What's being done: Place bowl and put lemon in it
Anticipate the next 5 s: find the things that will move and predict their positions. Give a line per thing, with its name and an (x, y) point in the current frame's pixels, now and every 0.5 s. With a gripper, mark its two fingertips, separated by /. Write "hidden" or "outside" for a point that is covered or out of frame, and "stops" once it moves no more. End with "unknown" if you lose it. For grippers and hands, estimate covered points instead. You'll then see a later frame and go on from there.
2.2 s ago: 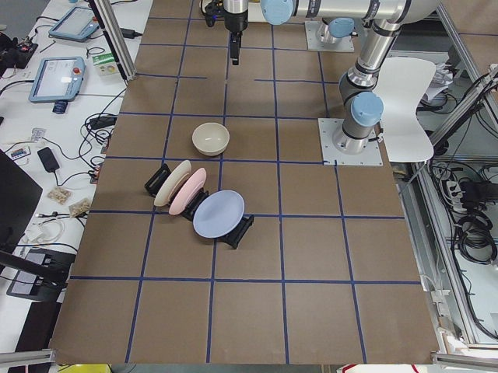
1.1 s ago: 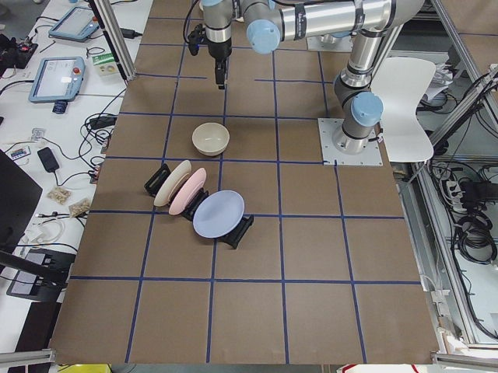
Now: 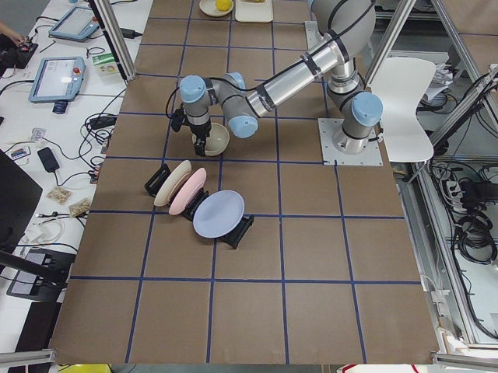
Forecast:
cream bowl: (211, 139) (211, 139) (211, 139) (211, 139) (211, 139) (210, 139) (210, 125) (210, 109) (211, 92) (218, 79) (223, 69)
robot's left gripper: (203, 155)/(207, 138) (206, 163)/(210, 145) (206, 164)/(210, 146) (207, 162)/(210, 150) (209, 157)/(209, 157) (207, 155)/(207, 155) (207, 146)/(207, 146) (207, 126)/(207, 126) (211, 105)/(211, 105) (219, 87)/(219, 87) (224, 81)/(224, 81)
robot's right gripper: outside outside outside outside outside outside outside (219, 2)/outside (219, 7)/outside (220, 8)/outside (222, 4)/outside

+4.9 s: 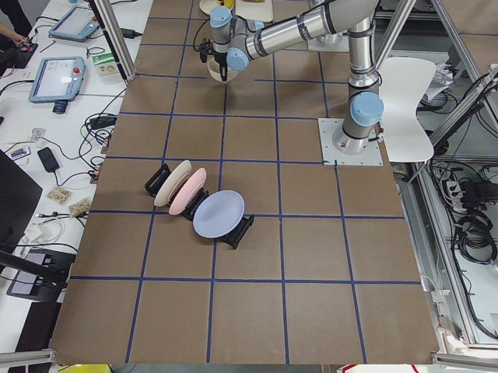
yellow lemon: hidden hidden hidden hidden hidden hidden (218, 54) (220, 60) (222, 65) (224, 69) (224, 70)
robot's left gripper: (224, 81)/(224, 81) (225, 80)/(225, 80) (222, 81)/(222, 76) (217, 85)/(218, 70) (220, 84)/(223, 69) (224, 88)/(226, 73) (223, 89)/(225, 73) (222, 87)/(224, 72) (222, 84)/(223, 69) stops
robot's right gripper: (222, 5)/outside outside outside (219, 0)/outside (217, 18)/(221, 12) (216, 40)/(220, 34) (217, 60)/(219, 54) (218, 68)/(220, 61) (219, 72)/(221, 64) (219, 72)/(221, 63) (215, 59)/(218, 48)

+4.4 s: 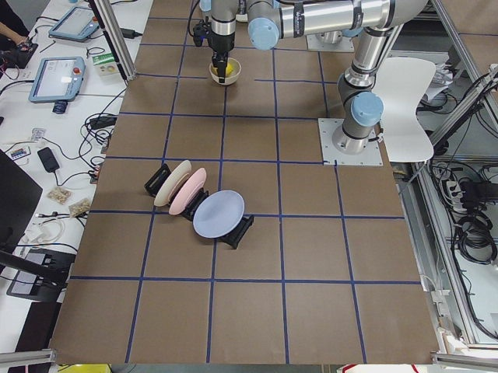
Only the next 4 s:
robot's left gripper: (222, 83)/(223, 67) (222, 81)/(223, 66) (222, 81)/(223, 65) (222, 80)/(223, 65) (222, 80)/(223, 65) (222, 80)/(223, 64) (222, 81)/(223, 66) (226, 76)/(227, 61) (229, 73)/(230, 58)
robot's right gripper: (219, 72)/(221, 64) (216, 67)/(220, 56) (217, 25)/(221, 14) outside outside outside outside stops

